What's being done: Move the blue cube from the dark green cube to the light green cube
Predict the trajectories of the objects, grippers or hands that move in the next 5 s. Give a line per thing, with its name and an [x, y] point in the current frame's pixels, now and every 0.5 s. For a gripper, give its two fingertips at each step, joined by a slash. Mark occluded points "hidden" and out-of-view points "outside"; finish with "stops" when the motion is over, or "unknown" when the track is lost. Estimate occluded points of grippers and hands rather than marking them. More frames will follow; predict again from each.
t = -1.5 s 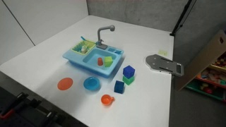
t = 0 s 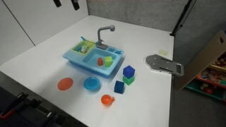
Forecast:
blue cube: [129, 72] [129, 72] [129, 72] [129, 72] [129, 72] [129, 72] [129, 72] [129, 72] [129, 72] [129, 69] [128, 55]
gripper: [77, 10]/[60, 8] [97, 28]/[83, 25] [113, 41]/[100, 36] [122, 52]/[111, 47] [124, 53]/[113, 48] [129, 62]/[119, 56] [131, 68]/[121, 62] [134, 70]/[124, 64] [136, 73]/[126, 67] [133, 71]/[127, 68] [136, 53]/[130, 50]

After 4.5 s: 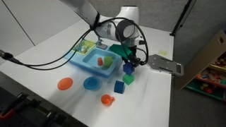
blue cube: [129, 68] [128, 54] [118, 52] [111, 54] [107, 54] [106, 55] [107, 56] stops
gripper: [133, 70]/[127, 67] [136, 52]/[130, 49] [123, 53]/[117, 50] [112, 56]/[107, 53] [110, 55]/[105, 51] [110, 57]/[105, 54] [111, 57]/[106, 54] [115, 56]/[106, 50] [113, 54]/[103, 49] [109, 49]/[97, 43] [105, 33]/[90, 27]

